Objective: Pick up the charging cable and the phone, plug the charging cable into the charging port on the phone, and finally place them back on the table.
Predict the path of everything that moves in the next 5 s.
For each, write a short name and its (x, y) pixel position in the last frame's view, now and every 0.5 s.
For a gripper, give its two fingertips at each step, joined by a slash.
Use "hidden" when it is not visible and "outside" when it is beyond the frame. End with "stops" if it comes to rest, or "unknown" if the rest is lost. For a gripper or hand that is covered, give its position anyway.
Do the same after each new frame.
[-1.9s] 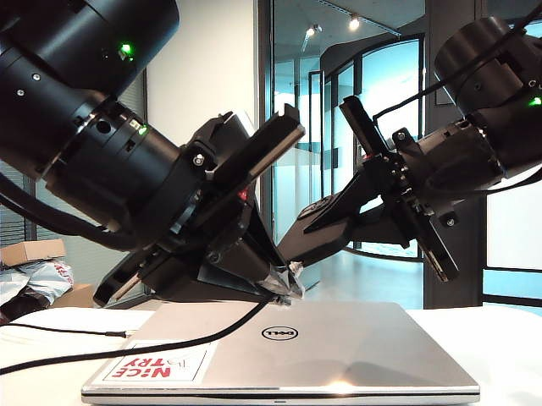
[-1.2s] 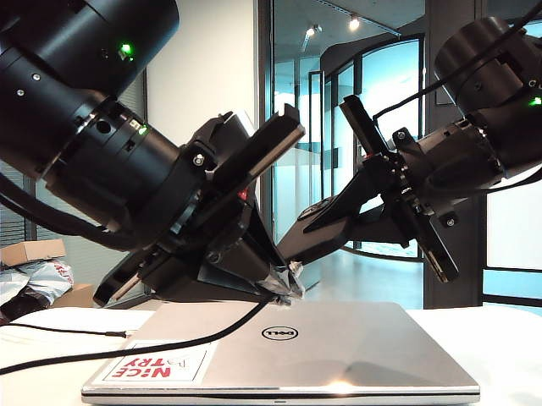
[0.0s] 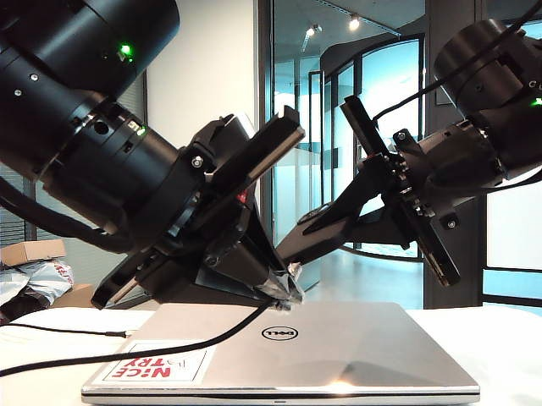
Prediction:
robot's left gripper: (297, 307)/(305, 302) (297, 308)/(305, 303) (297, 307)/(305, 302) (297, 306)/(305, 301) (297, 306)/(305, 301) (298, 306)/(305, 301) (300, 301)/(307, 296) (301, 298)/(309, 293) stops
robot's right gripper: (302, 236)/(306, 242) (301, 235)/(305, 242) (304, 241)/(309, 248) (297, 232)/(301, 239) (297, 233)/(301, 239) (296, 231)/(300, 238) (303, 232)/(307, 238) (317, 232)/(320, 239) (305, 232)/(309, 239) stops

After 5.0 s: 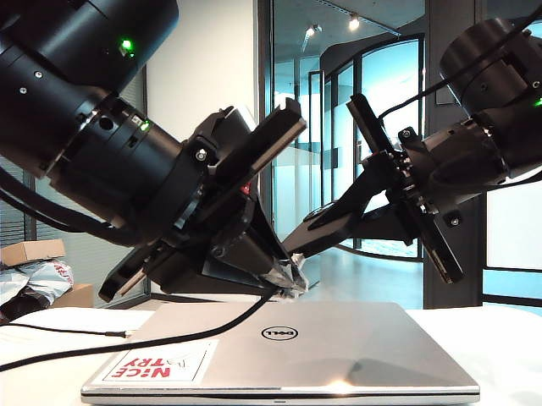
black smartphone: (314, 233) (311, 228) (311, 231) (310, 230) (309, 229) (303, 230) (304, 235) (309, 240) (347, 251) (455, 258) (509, 250)
black charging cable: (158, 342) (158, 342) (158, 343) (158, 342) (158, 343) (157, 353) (157, 356) (163, 359) (189, 372) (247, 370) (279, 390)
robot's left gripper: (302, 296)/(310, 291) (302, 296)/(310, 291) (302, 296)/(310, 291) (302, 296)/(310, 291) (302, 296)/(310, 291) (298, 304)/(306, 300) (298, 307)/(306, 302) (295, 298)/(324, 278) (294, 258)/(323, 236) (238, 154)/(242, 151) (171, 90)/(175, 87)
robot's right gripper: (308, 231)/(312, 238) (304, 228)/(308, 234) (305, 229)/(309, 235) (304, 227)/(308, 233) (302, 227)/(306, 233) (293, 232)/(297, 238) (295, 238)/(299, 245) (295, 240)/(299, 246) (347, 244)/(351, 250) (451, 268)/(457, 273) (517, 250)/(523, 253)

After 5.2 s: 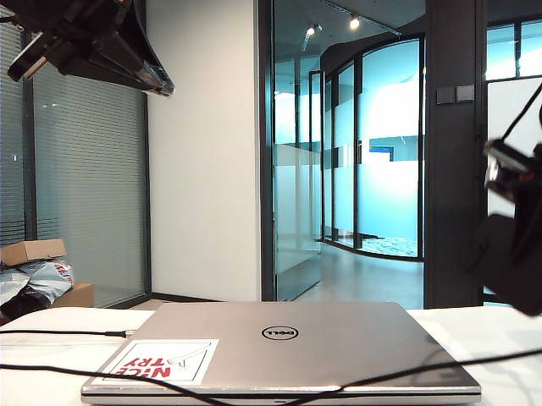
black smartphone: (517, 265) (518, 314) (521, 345) (525, 358) stops
black charging cable: (284, 404) (275, 404) stops
robot's left gripper: (171, 89)/(175, 86) (170, 89)/(175, 86) (170, 89)/(175, 86) (169, 85)/(173, 82) (140, 50)/(145, 46) (94, 68)/(99, 64) (59, 149)/(63, 146) (43, 77)/(47, 74) outside outside outside
robot's right gripper: (520, 275)/(526, 278) (516, 336)/(523, 339) (533, 342)/outside outside (497, 138)/(499, 139) (530, 79)/(532, 80) outside stops

